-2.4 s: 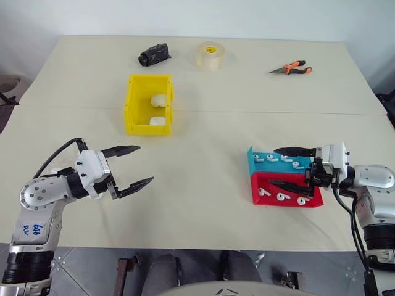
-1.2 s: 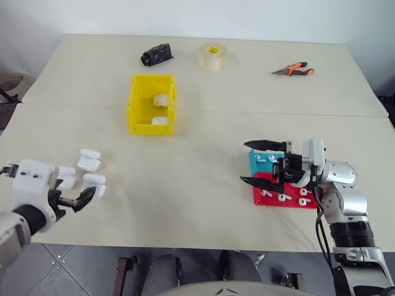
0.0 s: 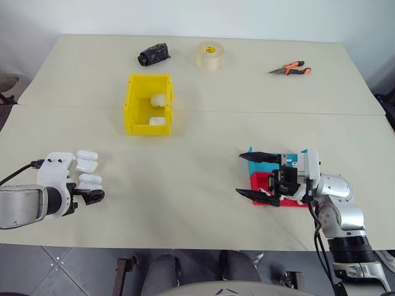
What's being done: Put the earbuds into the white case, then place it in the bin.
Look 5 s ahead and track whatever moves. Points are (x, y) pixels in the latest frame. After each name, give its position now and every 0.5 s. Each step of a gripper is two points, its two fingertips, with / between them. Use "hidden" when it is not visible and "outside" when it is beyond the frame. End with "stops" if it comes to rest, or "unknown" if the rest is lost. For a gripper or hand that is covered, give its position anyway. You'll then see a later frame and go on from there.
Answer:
white earbud case: (90, 186) (85, 184) (82, 184) (83, 185) (82, 185) (82, 184) (83, 183) (100, 178) (134, 165) (187, 173) (214, 178)
left gripper: (73, 184)/(104, 193) (70, 184)/(96, 193) (69, 188)/(100, 199) (69, 191)/(106, 205) (67, 186)/(99, 196) (67, 181)/(97, 191) (72, 180)/(100, 191) (91, 174)/(116, 188) (127, 158)/(149, 177) (184, 160)/(199, 188) (213, 163)/(224, 194)
right gripper: (239, 155)/(235, 189) (239, 156)/(235, 191) (240, 157)/(236, 190) (243, 155)/(241, 187) (243, 156)/(241, 187) (243, 156)/(241, 187) (244, 154)/(240, 185) (247, 151)/(243, 183) (254, 146)/(249, 178) (287, 147)/(275, 178) (325, 169)/(309, 199)

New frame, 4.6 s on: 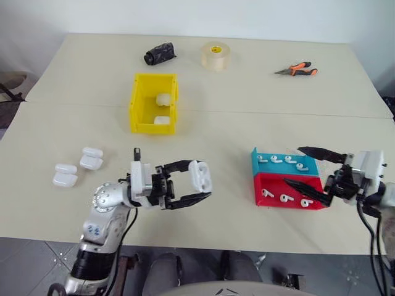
white earbud case: (200, 177) (218, 178) (228, 178) (236, 181) (236, 183) (235, 183) (235, 183) (235, 183) (235, 183) (230, 180) (226, 174)
white earbud: (304, 202) (304, 202) (305, 202) (307, 203) (307, 203) (307, 203) (308, 204) (308, 204) (309, 204) (275, 171) (243, 152)
left gripper: (197, 162)/(212, 193) (217, 163)/(227, 195) (225, 164)/(236, 195) (232, 167)/(244, 198) (233, 170)/(245, 200) (232, 169)/(244, 200) (232, 169)/(244, 200) (231, 170)/(243, 200) (231, 170)/(243, 200) (228, 167)/(238, 198) (225, 162)/(235, 194)
right gripper: (297, 149)/(283, 179) (331, 174)/(316, 204) (325, 184)/(317, 214) (306, 192)/(305, 223) (307, 194)/(308, 216) (305, 194)/(305, 212) (305, 195)/(305, 211) (306, 198)/(305, 210) (307, 200)/(305, 208) (273, 166)/(270, 175) (241, 145)/(236, 156)

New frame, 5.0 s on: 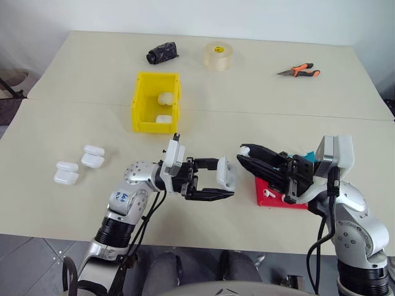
white earbud case: (226, 175) (226, 173) (226, 173) (227, 178) (230, 178) (233, 178) (238, 173) (237, 173) (233, 172) stops
white earbud: (243, 152) (234, 158) (236, 166) (234, 164) (235, 167) (238, 167) (242, 163) (243, 165) (238, 166) stops
left gripper: (225, 162)/(235, 194) (225, 161)/(235, 192) (224, 162)/(234, 192) (226, 165)/(235, 197) (228, 165)/(236, 197) (232, 166)/(240, 196) (236, 163)/(244, 190) (236, 162)/(243, 189) (232, 162)/(240, 188) (229, 163)/(237, 188) (231, 161)/(240, 186)
right gripper: (241, 145)/(236, 156) (233, 151)/(228, 162) (237, 160)/(232, 170) (235, 156)/(229, 174) (256, 153)/(246, 182) (262, 151)/(254, 169) (249, 153)/(248, 156) (250, 160)/(250, 165) (278, 164)/(272, 175) (317, 156)/(303, 177) (313, 136)/(302, 158)

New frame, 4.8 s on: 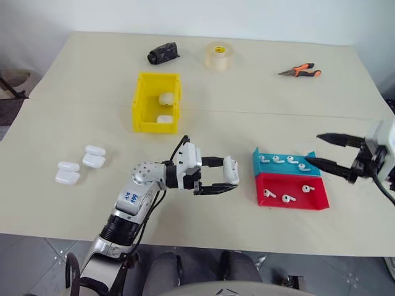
white earbud case: (231, 171) (236, 172) (240, 173) (242, 173) (242, 172) (242, 170) stops
white earbud: (235, 165) (239, 165) (244, 166) (246, 167) (246, 165) (245, 164) stops
left gripper: (230, 161)/(238, 186) (234, 161)/(243, 186) (238, 163)/(248, 188) (239, 163)/(250, 189) (239, 162)/(250, 188) (239, 160)/(250, 186) stops
right gripper: (317, 136)/(304, 158) (306, 135)/(298, 158) (305, 139)/(299, 163) (305, 150)/(300, 171) (303, 157)/(299, 173) (303, 159)/(300, 170) (302, 162)/(301, 168) (298, 159)/(297, 173) (291, 155)/(290, 173) (288, 153)/(288, 171) (287, 153)/(290, 170)

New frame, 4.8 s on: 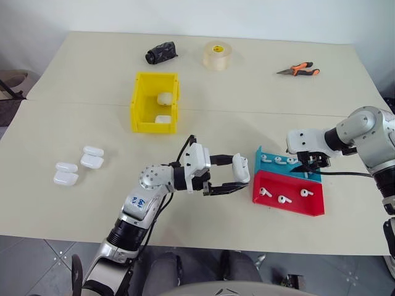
white earbud case: (241, 169) (240, 167) (240, 166) (240, 166) (242, 166) (241, 162) (241, 155) (244, 150) (245, 148) (246, 147) (238, 154)
white earbud: (244, 163) (244, 161) (244, 160) (244, 160) (246, 159) (245, 156) (245, 149) (247, 143) (248, 142) (250, 141) hidden
white earbud: (292, 161) (290, 160) (289, 160) (289, 160) (288, 160) (280, 152) (258, 153) (251, 148) (251, 146) (252, 149) hidden
left gripper: (238, 158)/(249, 184) (238, 157)/(248, 183) (237, 156)/(248, 181) (237, 156)/(248, 181) (239, 155)/(250, 181) (238, 153)/(249, 178) (239, 146)/(249, 170) (241, 142)/(252, 165) (242, 142)/(254, 164) (244, 141)/(257, 163) (236, 146)/(246, 169)
right gripper: (288, 153)/(289, 171) (286, 153)/(290, 169) (285, 153)/(291, 166) (284, 155)/(289, 165) (283, 157)/(287, 164) (275, 149)/(277, 157) (257, 149)/(256, 158) (250, 144)/(249, 152) (250, 142)/(248, 149) (252, 146)/(250, 154) (249, 156)/(246, 162)

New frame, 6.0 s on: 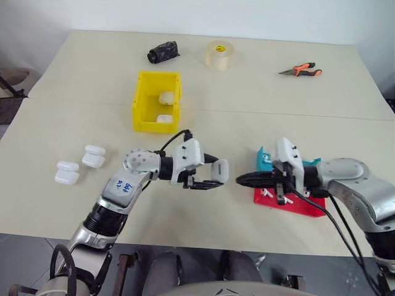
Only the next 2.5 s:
white earbud case: (220, 171) (181, 150) (143, 131) (152, 116) (161, 101) (167, 96)
left gripper: (221, 160)/(224, 183) (177, 143)/(190, 159) (133, 133)/(153, 142) (130, 143)/(148, 158) (128, 153)/(142, 175) (138, 158)/(149, 184)
right gripper: (236, 179)/(236, 181) (258, 160)/(251, 177) (272, 143)/(259, 174) (275, 146)/(263, 176) (278, 148)/(267, 178) (280, 150)/(270, 181)

